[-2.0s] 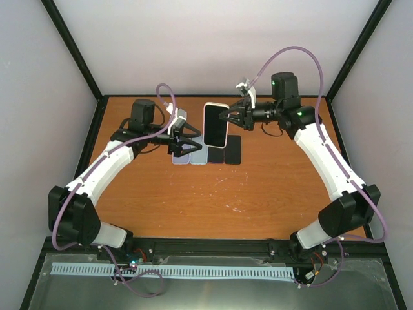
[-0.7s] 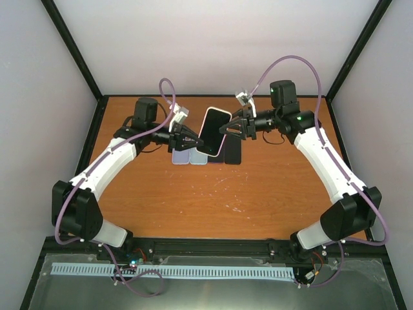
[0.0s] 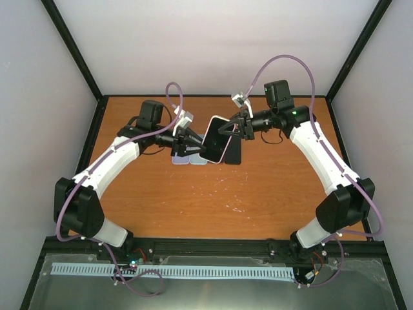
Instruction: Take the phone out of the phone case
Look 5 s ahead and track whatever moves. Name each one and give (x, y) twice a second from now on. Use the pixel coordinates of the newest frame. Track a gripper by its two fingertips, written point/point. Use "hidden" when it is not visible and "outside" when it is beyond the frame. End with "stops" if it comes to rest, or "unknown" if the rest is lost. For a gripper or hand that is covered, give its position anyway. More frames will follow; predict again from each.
black smartphone: (217, 139) (216, 139) (216, 138) (214, 143) (214, 144) (215, 139) (215, 138) (215, 136) (213, 136) (210, 134) (209, 133)
cream phone case: (217, 139) (216, 139) (216, 138) (214, 143) (214, 144) (215, 139) (215, 138) (215, 136) (213, 136) (210, 134) (209, 133)
robot's left gripper: (206, 144)/(205, 150) (199, 149)/(199, 155) (196, 150)/(196, 155) (192, 146)/(193, 150) (189, 145)/(190, 154) (195, 149)/(195, 158) (194, 147)/(194, 154) (194, 145)/(195, 151) (197, 145)/(198, 149) (204, 141)/(204, 144) (205, 142)/(205, 143)
robot's right gripper: (219, 130)/(220, 129) (219, 128)/(219, 128) (219, 129)/(219, 128) (217, 135)/(217, 134) (219, 131)/(219, 130) (219, 129)/(218, 128) (219, 129)/(219, 128) (218, 128)/(218, 127) (217, 126)/(217, 126) (212, 125)/(212, 124) (210, 125)/(209, 124)

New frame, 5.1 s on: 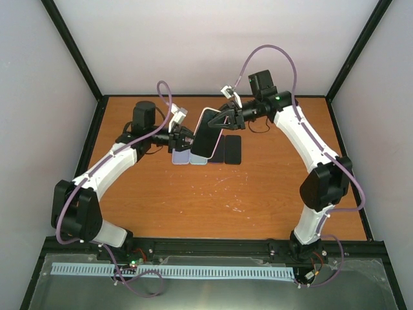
black smartphone: (208, 133) (190, 118) (180, 109) (177, 109) (174, 108) (170, 106) (169, 107) (177, 96) (198, 80) (212, 90) (214, 92)
cream phone case: (208, 133) (190, 118) (180, 109) (177, 109) (173, 108) (169, 107) (168, 107) (163, 112) (155, 125) (155, 138) (158, 144)
robot's left gripper: (203, 141)/(203, 142) (187, 129)/(187, 129) (178, 118)/(178, 117) (176, 117)/(177, 116) (174, 116)/(175, 114) (170, 113)/(171, 111) (169, 113)/(169, 111) (168, 118)/(169, 117) (150, 133)/(152, 132) (153, 149)/(154, 148) (155, 152)/(156, 151)
robot's right gripper: (208, 125)/(207, 123) (208, 117)/(213, 108) (190, 113)/(199, 101) (175, 124)/(181, 113) (172, 120)/(177, 111) (169, 114)/(170, 110) (170, 110)/(170, 109) (175, 108)/(175, 107) (203, 80)/(204, 79) (218, 100)/(218, 99) (222, 98)/(222, 97)

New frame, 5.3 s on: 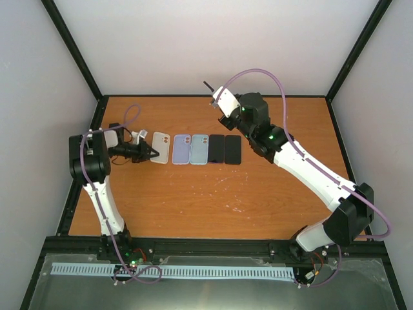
black smartphone: (216, 93) (215, 95) (215, 96) (211, 93) (193, 101) (175, 110) (171, 115) (167, 117) (165, 118) (177, 124) (188, 128)
robot's left gripper: (158, 156)/(159, 155) (161, 156)/(163, 154) (151, 155)/(165, 149) (139, 114)/(153, 110) (149, 106)/(150, 98) (154, 114)/(152, 104) (160, 114)/(159, 110) (159, 113)/(159, 112) (159, 112)/(159, 112) (172, 117)/(172, 118) (185, 121)/(185, 122)
robot's right gripper: (222, 99)/(223, 98) (221, 100)/(222, 99) (221, 101)/(222, 100) (215, 100)/(216, 99) (192, 113)/(192, 112) (180, 123)/(180, 122) (171, 131)/(171, 130) (176, 139)/(175, 128) (195, 137)/(199, 115) (196, 135)/(200, 122) (194, 133)/(195, 129)

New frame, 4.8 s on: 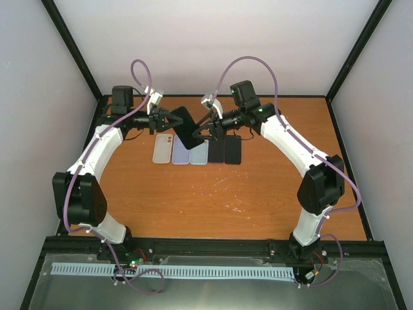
black smartphone: (187, 128) (191, 129) (215, 130) (243, 138) (254, 149) (252, 148) (250, 148) stops
robot's left gripper: (183, 120)/(183, 121) (186, 118)/(186, 121) (177, 110)/(184, 120) (159, 108)/(172, 116) (155, 109)/(170, 116) (154, 111)/(169, 119) (154, 112)/(169, 119) (154, 113)/(169, 120) (152, 115)/(168, 122) (130, 119)/(148, 118) (107, 137)/(129, 133)
robot's right gripper: (194, 135)/(196, 127) (194, 131)/(195, 131) (219, 135)/(219, 135) (256, 139)/(257, 139) (257, 152)/(258, 152) (254, 150)/(255, 150) (251, 149)/(252, 149) (251, 150)/(252, 151) (249, 151)/(254, 155) (251, 146)/(266, 151) (269, 137)/(291, 136)

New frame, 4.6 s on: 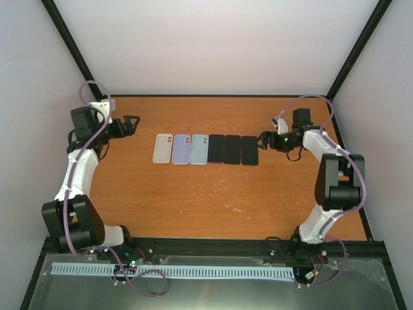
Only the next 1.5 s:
robot's left gripper: (120, 121)/(139, 118) (111, 146)/(133, 145) (113, 146)/(137, 149) (110, 142)/(134, 142)
robot's right gripper: (254, 144)/(270, 146) (272, 144)/(294, 143) (281, 148)/(305, 148) (277, 146)/(301, 146)

